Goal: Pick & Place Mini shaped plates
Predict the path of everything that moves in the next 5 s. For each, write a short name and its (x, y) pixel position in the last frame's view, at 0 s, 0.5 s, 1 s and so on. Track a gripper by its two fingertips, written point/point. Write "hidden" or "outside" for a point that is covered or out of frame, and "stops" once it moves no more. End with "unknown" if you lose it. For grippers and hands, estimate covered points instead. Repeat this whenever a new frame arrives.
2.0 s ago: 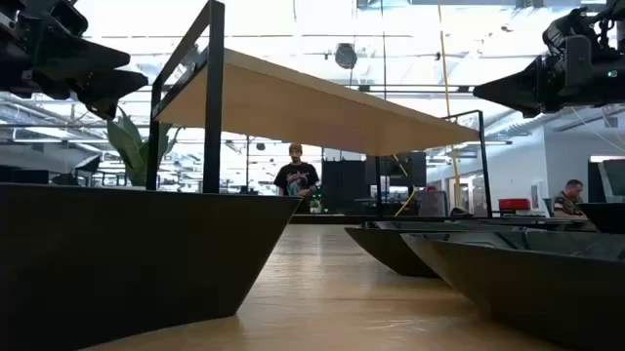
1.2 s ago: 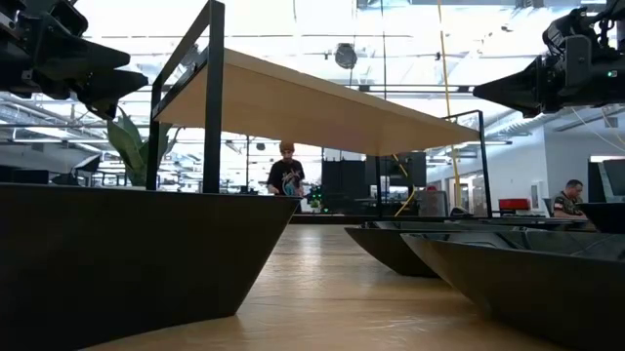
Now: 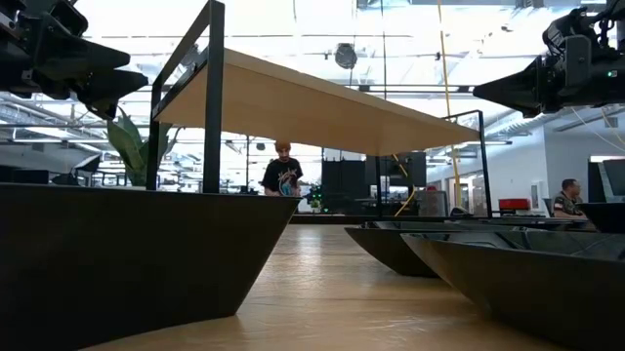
robot's left gripper: (150, 83)/(130, 68) (150, 83)/(130, 68) (152, 82)/(134, 72) (152, 80)/(134, 68) (155, 69)/(140, 53) (157, 77)/(144, 61) (163, 104)/(155, 93) (165, 117)/(156, 114) (167, 101)/(158, 103) (167, 103)/(158, 101) (166, 113)/(159, 110)
robot's right gripper: (472, 118)/(472, 118) (472, 118)/(472, 118) (472, 118)/(472, 118) (472, 118)/(472, 118) (472, 111)/(472, 112) (474, 103)/(472, 110) (467, 111)/(463, 124) (512, 197)/(517, 203) (533, 232)/(540, 235) (523, 212)/(528, 217) (543, 213)/(549, 215)

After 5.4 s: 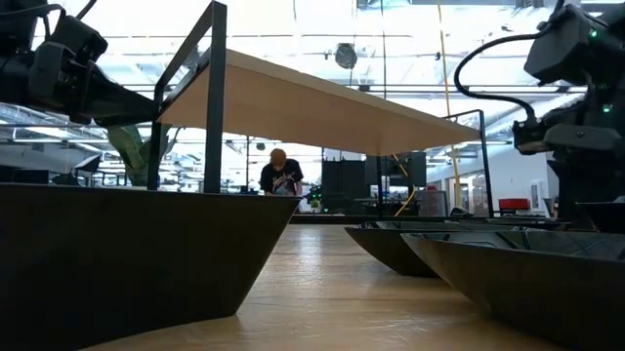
small black plate: (547, 234) (539, 215) (531, 197) (510, 139) (457, 59) (405, 73) hidden hidden hidden hidden hidden
robot's right gripper: (541, 239)/(546, 240) (542, 240)/(545, 241) (528, 224)/(529, 224) (502, 156)/(502, 156) (439, 79)/(439, 79) (396, 74)/(396, 74) (384, 116)/(384, 116) (387, 123)/(388, 124) (379, 102)/(382, 104) (377, 55)/(375, 62) (459, 141)/(452, 147)

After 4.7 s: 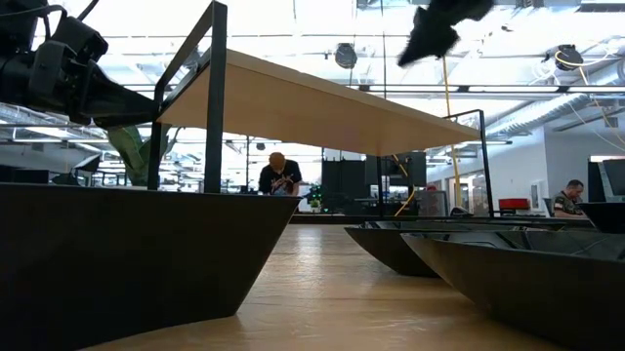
small black plate: (518, 239) (518, 239) (518, 239) (518, 239) (518, 239) (518, 238) (518, 238) (513, 234) (499, 215) (483, 142) (474, 40)
robot's right gripper: (404, 65)/(397, 79) (466, 168)/(461, 170) (482, 233)/(480, 230) (478, 234)/(477, 233) (479, 242)/(478, 241) (474, 243)/(473, 242) (475, 242)/(475, 242) (470, 239)/(470, 239) (458, 219)/(458, 219) (458, 145)/(458, 145) (447, 65)/(447, 65)

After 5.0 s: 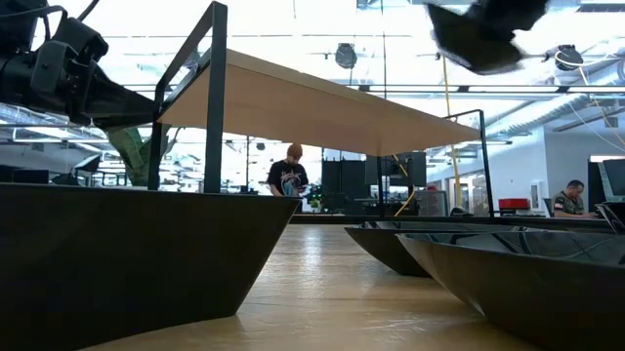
small black plate: (474, 40) (398, 37) (385, 85) hidden hidden hidden hidden hidden hidden hidden hidden
robot's right gripper: (447, 65)/(447, 65) (392, 32)/(392, 32) (384, 99)/(384, 99) (387, 109)/(387, 109) (392, 114)/(392, 114) (392, 114)/(392, 115) (388, 99)/(392, 102) (387, 29)/(386, 36) (423, 15)/(412, 28) (593, 73)/(568, 94) outside

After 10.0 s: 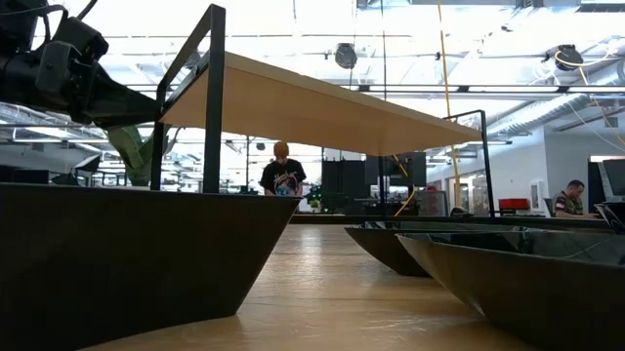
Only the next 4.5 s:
small black plate: hidden hidden hidden hidden (603, 4) hidden (350, 21) (359, 45) (369, 68) (379, 91)
robot's right gripper: outside outside outside outside outside outside (360, 18)/(360, 18) outside (366, 58)/(366, 58) (379, 88)/(379, 88)

